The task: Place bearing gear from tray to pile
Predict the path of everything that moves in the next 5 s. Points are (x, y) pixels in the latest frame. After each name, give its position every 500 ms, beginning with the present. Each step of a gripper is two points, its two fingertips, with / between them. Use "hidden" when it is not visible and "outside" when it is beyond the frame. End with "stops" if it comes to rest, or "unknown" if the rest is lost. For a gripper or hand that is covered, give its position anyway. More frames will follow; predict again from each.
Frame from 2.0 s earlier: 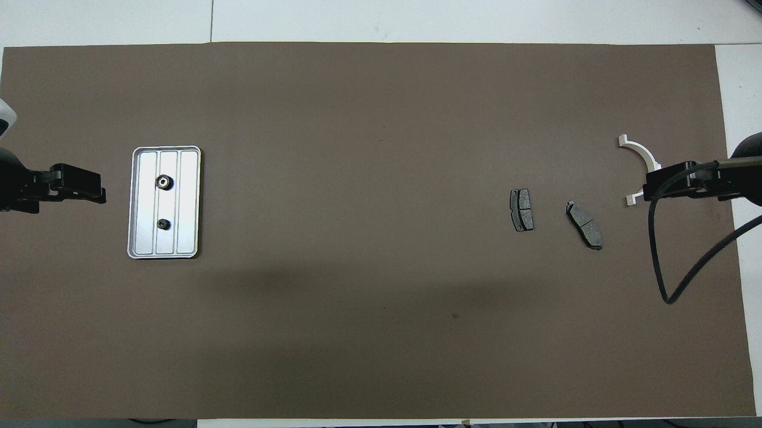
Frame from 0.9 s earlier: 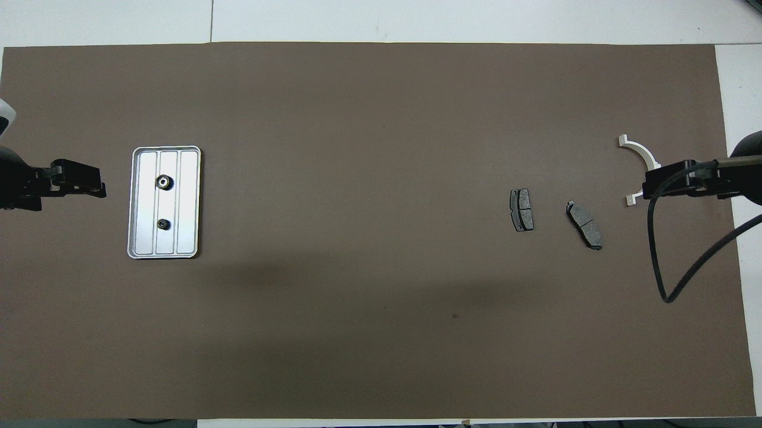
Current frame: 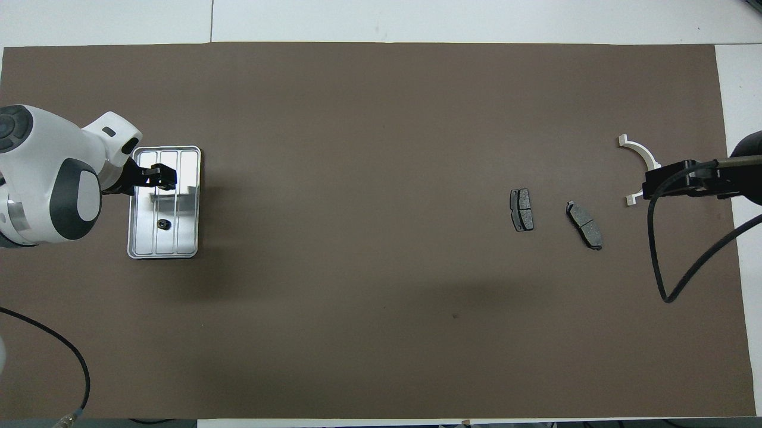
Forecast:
larger black bearing gear: (164, 182) (164, 182) (165, 181) (168, 180) hidden hidden (339, 202) (339, 202) hidden hidden hidden
robot's left gripper: (168, 183)/(130, 190) (171, 180)/(139, 186) (167, 180)/(152, 183) (246, 158)/(231, 165) (344, 183)/(331, 191) (340, 195)/(321, 207) (219, 212)/(175, 225) (161, 215)/(132, 221) (171, 216)/(150, 220) (174, 222)/(152, 226) (161, 217)/(151, 219)
robot's right gripper: (718, 189)/(648, 189) (720, 189)/(650, 190) (731, 190)/(660, 188) (732, 189)/(661, 188) (732, 189)/(661, 188) (728, 192)/(658, 191) (640, 195)/(574, 187) (484, 205)/(432, 190) (409, 208)/(365, 191) (365, 205)/(326, 189) (366, 204)/(329, 189)

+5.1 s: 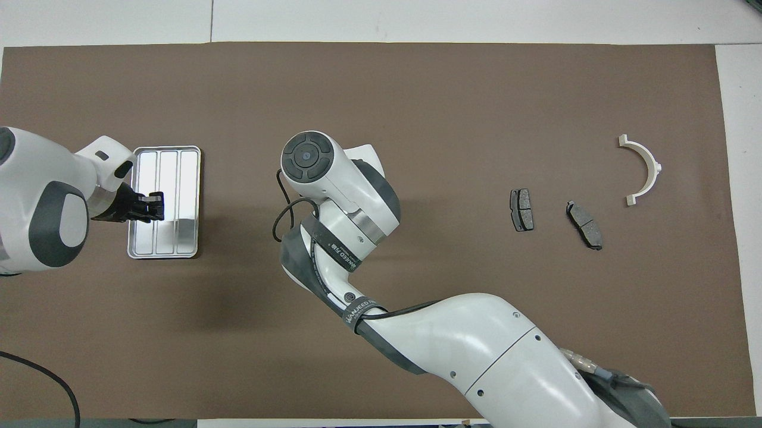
smaller black bearing gear: (156, 218) (150, 205) (172, 207) (190, 206) (254, 195) hidden hidden hidden hidden (330, 191) hidden
robot's left gripper: (154, 212)/(143, 214) (168, 203)/(156, 207) (173, 205)/(161, 208) (183, 205)/(171, 208) (263, 189)/(252, 194) (333, 184)/(323, 189) (332, 187)/(323, 192) (332, 187)/(321, 194) (300, 174)/(264, 198) (138, 188)/(87, 209) (117, 204)/(63, 219)
robot's right gripper: (366, 205)/(329, 191) (360, 208)/(326, 195) (347, 202)/(333, 197) (372, 191)/(357, 187) (558, 114)/(539, 117) (577, 122)/(561, 125) (573, 128)/(558, 131) (568, 130)/(548, 133) (561, 133)/(514, 139) (425, 192)/(379, 180) (364, 198)/(325, 183)

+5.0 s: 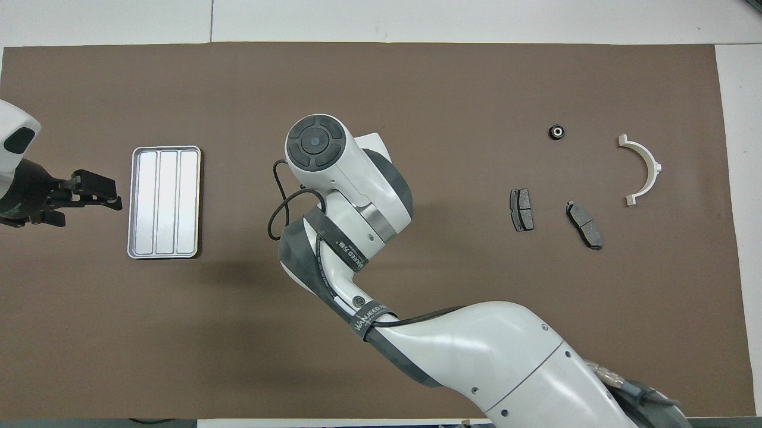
robot's left gripper: (118, 204)/(64, 219) (110, 200)/(52, 211) (106, 205)/(47, 215) (105, 205)/(46, 212) (104, 192)/(44, 197) stops
robot's right gripper: (363, 198)/(324, 183) (357, 200)/(319, 187) (360, 198)/(324, 186) (345, 191)/(332, 187) (346, 190)/(337, 187) (473, 125)/(461, 125) (526, 123)/(516, 124) (522, 133)/(512, 134) (534, 130)/(503, 132) (547, 122)/(505, 124) (583, 113)/(536, 113)

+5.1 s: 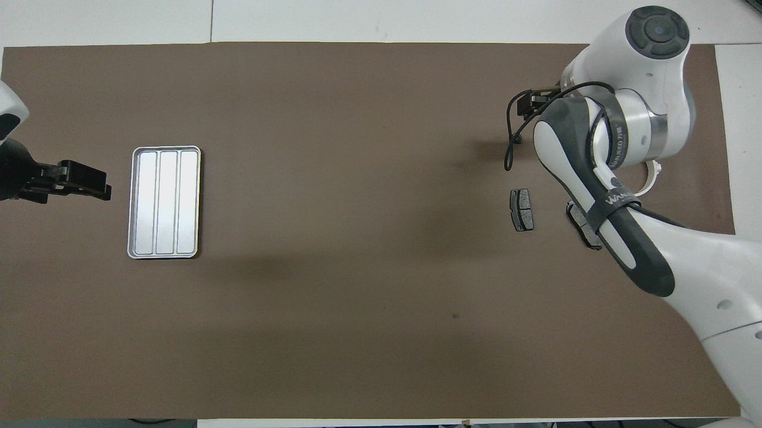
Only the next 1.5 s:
robot's right gripper: (596, 113)/(548, 113) (683, 166)/(618, 161) (715, 218)/(643, 213) (712, 218)/(640, 213)

